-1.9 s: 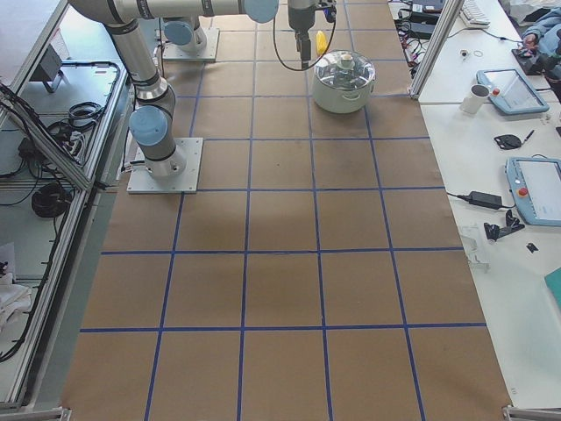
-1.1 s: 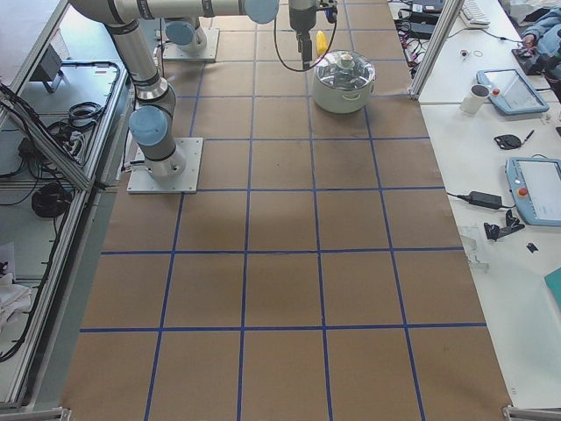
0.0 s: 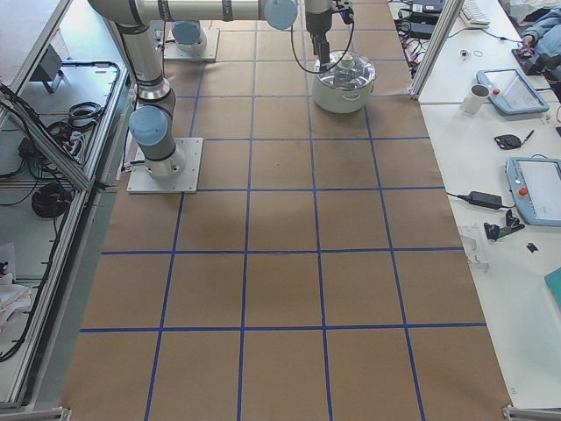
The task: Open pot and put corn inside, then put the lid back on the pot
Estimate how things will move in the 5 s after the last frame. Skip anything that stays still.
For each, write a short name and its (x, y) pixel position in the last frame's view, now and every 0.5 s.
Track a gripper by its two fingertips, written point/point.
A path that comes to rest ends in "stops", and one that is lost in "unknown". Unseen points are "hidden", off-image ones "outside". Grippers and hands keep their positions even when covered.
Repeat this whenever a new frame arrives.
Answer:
yellow corn cob: hidden (321, 42) (321, 42) (321, 42) (321, 42) (321, 42) hidden hidden hidden hidden (331, 26)
robot's left gripper: outside/(306, 4) (327, 13)/(311, 18) (331, 24)/(314, 28) (331, 36)/(314, 37) (329, 41)/(312, 42) (328, 45)/(312, 45) (326, 47)/(312, 48) (325, 45)/(317, 46) (329, 33)/(321, 34) stops
robot's right gripper: (318, 58)/(324, 73) (348, 52)/(354, 66) (349, 55)/(352, 69) (346, 55)/(349, 68) (345, 58)/(347, 68) (345, 59)/(346, 67) (345, 57)/(347, 67) (349, 58)/(350, 68) (349, 61)/(351, 70) (350, 61)/(351, 69) (352, 54)/(354, 62)

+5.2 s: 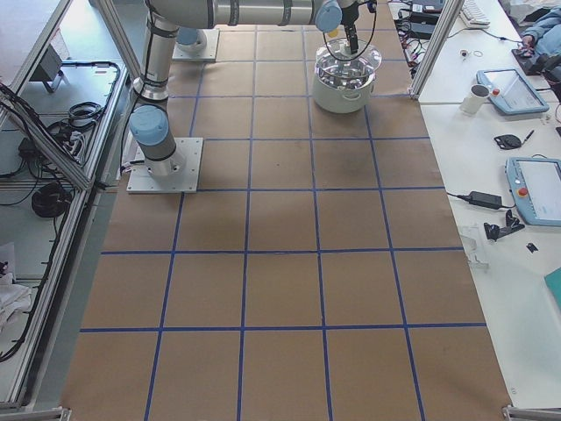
glass pot lid: (349, 58) (331, 60) (314, 63) (298, 65) (301, 64) (302, 64) (306, 65) (318, 64) (329, 64) (337, 63) (341, 65)
yellow corn cob: (331, 26) (335, 34) (339, 43) (343, 51) (346, 58) (348, 70) (348, 81) stops
robot's left gripper: (330, 28)/(324, 30) (342, 27)/(336, 30) (349, 34)/(342, 38) (345, 52)/(338, 56) (350, 59)/(343, 62) (352, 63)/(344, 67) (358, 51)/(338, 61) (355, 22)/(335, 34) outside/(332, 10) outside/(321, 5) outside
robot's right gripper: (353, 49)/(355, 56) (339, 45)/(342, 53) (310, 53)/(312, 61) (305, 54)/(306, 62) (309, 52)/(311, 61) (308, 53)/(311, 61) (308, 54)/(310, 62) (313, 53)/(315, 62) (338, 51)/(340, 59) (346, 52)/(347, 60) (346, 55)/(347, 63)

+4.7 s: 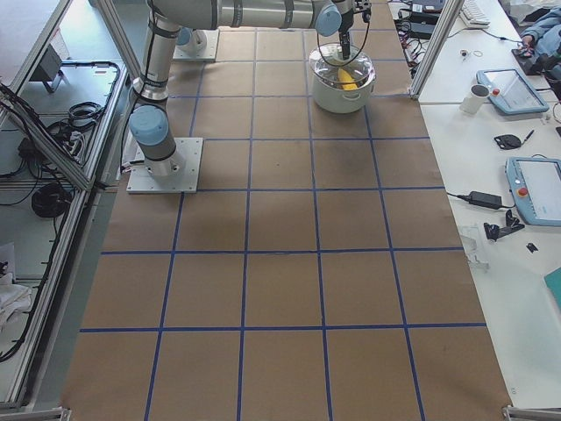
robot's left gripper: outside outside outside/(300, 4) outside/(298, 3) stops
robot's right gripper: (346, 54)/(347, 62) (346, 58)/(347, 65) (347, 60)/(349, 68) (349, 60)/(350, 68) (349, 61)/(351, 69) (349, 61)/(351, 69) (350, 61)/(351, 69) (349, 62)/(351, 70) (349, 63)/(350, 71) (347, 54)/(351, 68) (338, 45)/(342, 60)

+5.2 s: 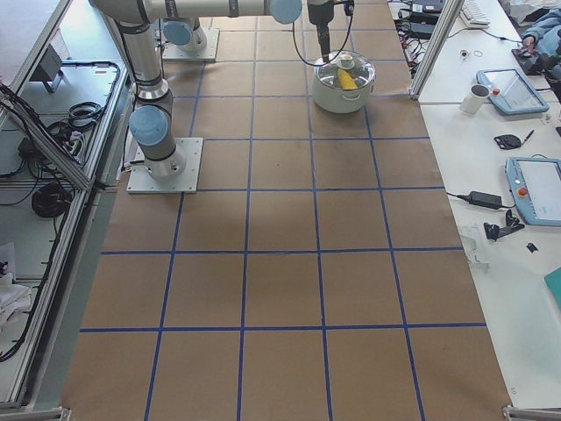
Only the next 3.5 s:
robot's right gripper: (325, 47)/(328, 63) (301, 49)/(303, 65) (300, 50)/(303, 66) (300, 50)/(303, 65) (301, 51)/(304, 66) (302, 54)/(305, 70) stops

